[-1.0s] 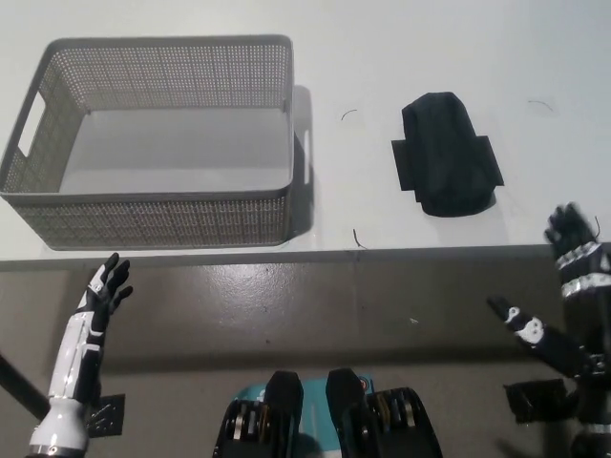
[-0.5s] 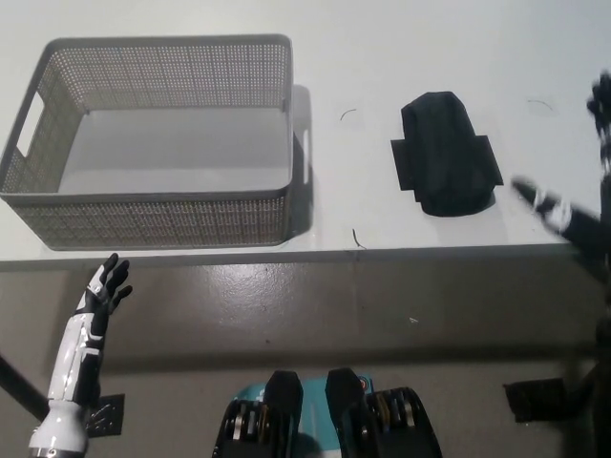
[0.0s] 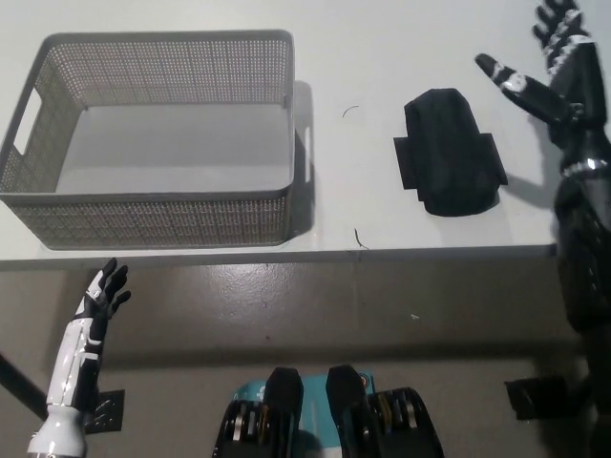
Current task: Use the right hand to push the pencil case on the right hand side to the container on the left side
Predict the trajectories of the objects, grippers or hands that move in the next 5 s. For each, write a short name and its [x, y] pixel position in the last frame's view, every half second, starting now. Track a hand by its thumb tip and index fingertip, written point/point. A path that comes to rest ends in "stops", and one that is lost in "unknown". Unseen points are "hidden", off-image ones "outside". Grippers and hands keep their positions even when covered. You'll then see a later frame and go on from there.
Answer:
black pencil case: [449, 155] [449, 155] [439, 155] [393, 160] [332, 169] [323, 167] [330, 169] stops
left robot hand: [114, 260]/[125, 267] [111, 266]/[123, 274] [109, 266]/[121, 274] [108, 262]/[120, 270] [107, 261]/[118, 268] [105, 259]/[117, 265] [105, 255]/[117, 263] [103, 254]/[115, 262] [104, 254]/[116, 260] [102, 236]/[115, 242] [101, 225]/[114, 232]
right robot hand: [478, 58]/[554, 0] [446, 84]/[505, 45] [432, 107]/[481, 76] [387, 124]/[432, 95] [318, 126]/[363, 97] [305, 120]/[348, 94] [314, 139]/[362, 91] [402, 43]/[472, 18] [484, 105]/[560, 60] [500, 274]/[565, 204] [466, 327]/[525, 247]

